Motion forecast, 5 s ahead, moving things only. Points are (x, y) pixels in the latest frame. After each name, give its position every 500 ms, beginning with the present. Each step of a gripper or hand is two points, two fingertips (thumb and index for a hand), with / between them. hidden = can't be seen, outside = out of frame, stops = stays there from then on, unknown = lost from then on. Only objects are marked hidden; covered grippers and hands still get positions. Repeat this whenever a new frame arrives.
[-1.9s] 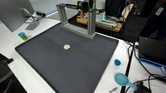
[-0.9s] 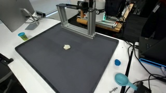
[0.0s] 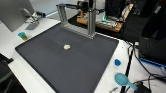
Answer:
gripper: outside outside outside outside outside/(86, 1) (77, 1)/(85, 3) (77, 1)/(85, 3) (79, 2)/(86, 4) (79, 2)/(85, 4) stops

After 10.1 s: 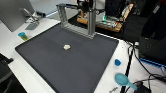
gripper: (78, 3)/(85, 5) (79, 4)/(84, 5) (80, 3)/(85, 4) (80, 3)/(85, 4) (80, 3)/(85, 4) (80, 3)/(85, 4) (79, 1)/(87, 3) (77, 0)/(86, 2) outside/(85, 1) outside/(86, 1) (78, 0)/(86, 2)

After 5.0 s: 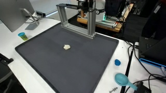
wooden roller with black grip block: (83, 13) (83, 13) (83, 13) (83, 13) (83, 13) (83, 13) (83, 13) (83, 13) (83, 13) (82, 13) (73, 9)
gripper: (78, 0)/(86, 2) (78, 1)/(86, 2) outside/(87, 1) (78, 1)/(87, 2) (79, 3)/(85, 5) (78, 3)/(85, 4) (79, 4)/(85, 4) (79, 4)/(84, 5) (80, 3)/(84, 4) (80, 2)/(84, 3) outside

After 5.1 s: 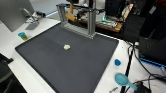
wooden roller with black grip block: (72, 9) (67, 10) (66, 12) (64, 20) (63, 30) (64, 35) (65, 37) (65, 38) (65, 39) (64, 40) (61, 44)
human hand: outside outside outside outside outside (158, 1)/(156, 3) (157, 4)/(154, 7) outside outside outside outside
gripper: outside outside outside (60, 8)/(65, 9) (59, 21)/(64, 22) (60, 26)/(64, 27) (61, 29)/(65, 31) (61, 30)/(65, 32) (60, 30)/(65, 32) (59, 31)/(63, 33) (58, 35)/(61, 37)

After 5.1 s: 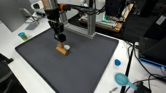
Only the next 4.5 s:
wooden roller with black grip block: (61, 45) (61, 41) (63, 39) (65, 39) (67, 39) (68, 39) (69, 37) (67, 34) (65, 33) (65, 37)
gripper: (57, 35)/(61, 37) (54, 31)/(58, 33) (61, 31)/(65, 33) (62, 31)/(66, 32) (63, 31)/(66, 32) (63, 30)/(67, 32) (66, 30)/(69, 32) (62, 24)/(66, 25) (60, 24)/(64, 25) (61, 30)/(64, 31)

